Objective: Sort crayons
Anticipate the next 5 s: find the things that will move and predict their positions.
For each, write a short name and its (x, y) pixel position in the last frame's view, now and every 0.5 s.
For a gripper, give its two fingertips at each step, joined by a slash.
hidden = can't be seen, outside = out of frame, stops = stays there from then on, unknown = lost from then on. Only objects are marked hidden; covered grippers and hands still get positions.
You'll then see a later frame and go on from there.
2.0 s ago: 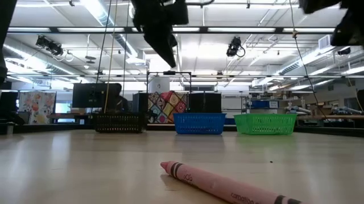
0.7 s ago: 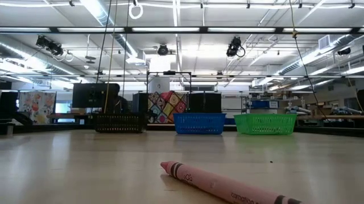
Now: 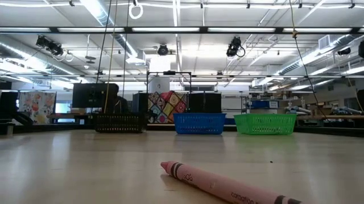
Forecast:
robot's left gripper: outside outside outside outside outside outside outside outside (177, 14)/(179, 5) outside outside

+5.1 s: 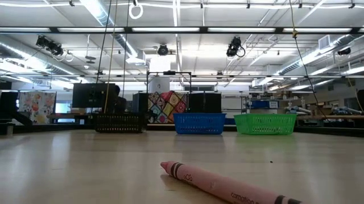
orange crayon: hidden hidden (224, 39) (188, 56) (153, 73) (143, 87) (133, 102) hidden hidden hidden hidden
robot's left gripper: outside outside (223, 11)/(224, 10) (185, 72)/(185, 72) (158, 64)/(158, 65) (142, 76)/(143, 77) (128, 98)/(129, 98) (127, 105)/(128, 105) (127, 106)/(130, 105) (129, 89)/(129, 86) (87, 64)/(81, 56)

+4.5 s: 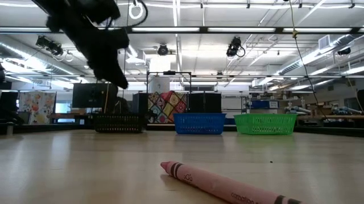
robot's left gripper: (129, 89)/(129, 86) (87, 64)/(81, 56) (4, 62)/outside outside outside outside outside outside outside outside outside

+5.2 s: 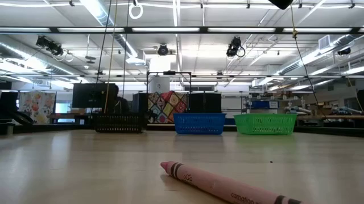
robot's left gripper: outside outside outside outside outside outside outside outside outside outside (142, 3)/outside
robot's right gripper: outside outside outside outside outside outside outside outside outside (174, 25)/(175, 27) (183, 73)/(183, 73)

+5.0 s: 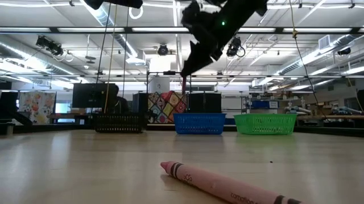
dark red crayon: (184, 84) (200, 100) (207, 116) hidden hidden hidden hidden hidden hidden hidden hidden
robot's left gripper: (142, 3)/outside (139, 9)/(137, 3) (138, 12)/(137, 7) (136, 16)/(135, 11) (137, 18)/(136, 13) (143, 42)/(141, 37) (150, 79)/(140, 75) (181, 32)/(171, 21) (198, 0)/outside (206, 75)/(191, 70) (205, 95)/(184, 95)
robot's right gripper: (183, 73)/(183, 73) (196, 91)/(197, 90) (205, 106)/(206, 106) (202, 118)/(203, 118) (200, 117)/(202, 117) (204, 89)/(207, 89) (230, 57)/(231, 61) (252, 38)/(250, 45) (267, 28)/(263, 37) (267, 29)/(264, 38) (263, 31)/(261, 39)

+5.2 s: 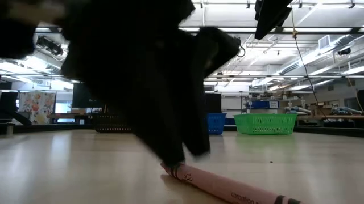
pink crayon: (234, 188) (234, 188) (245, 184) (223, 130) (236, 73) (271, 20) hidden hidden hidden hidden hidden
robot's left gripper: (199, 145)/(174, 153) (197, 173)/(173, 185) (175, 193)/(165, 197) (161, 163)/(159, 164) (183, 87)/(182, 87) (259, 22)/(258, 21) outside outside outside outside outside
robot's right gripper: (262, 30)/(260, 39) (262, 31)/(259, 39) (262, 31)/(259, 39) (264, 29)/(262, 38) outside/(309, 8) outside outside outside outside outside outside

